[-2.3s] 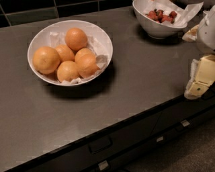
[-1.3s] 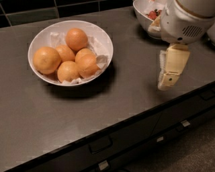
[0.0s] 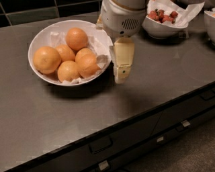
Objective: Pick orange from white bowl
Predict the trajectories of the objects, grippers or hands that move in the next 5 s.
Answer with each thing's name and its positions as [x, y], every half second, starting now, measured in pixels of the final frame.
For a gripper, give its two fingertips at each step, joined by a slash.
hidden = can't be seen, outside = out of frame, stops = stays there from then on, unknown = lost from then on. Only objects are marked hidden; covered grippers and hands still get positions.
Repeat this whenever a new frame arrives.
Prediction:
robot gripper: [118, 82]/[97, 28] [109, 80]/[88, 27] [103, 78]/[81, 25] [86, 71]/[59, 22] [65, 64]/[35, 19] [63, 64]/[33, 18] [59, 66]/[32, 24] [55, 68]/[32, 32] [55, 70]/[33, 36] [54, 69]/[35, 39] [54, 70]/[37, 42]

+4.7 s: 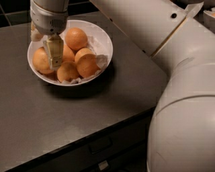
robot gripper: [54, 69]/[36, 40] [54, 70]/[37, 43] [53, 72]/[37, 45] [52, 73]/[37, 47] [52, 74]/[37, 49] [51, 73]/[37, 50] [49, 72]/[36, 51] [50, 72]/[37, 51] [50, 73]/[37, 52] [52, 73]/[40, 51] [51, 72]/[40, 52]

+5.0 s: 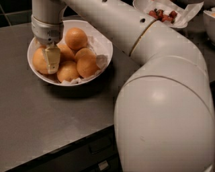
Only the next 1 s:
large orange: [47, 60] [46, 59] [43, 55]
robot gripper: [51, 72]/[40, 52] [51, 71]/[39, 50] [50, 69]/[35, 44]

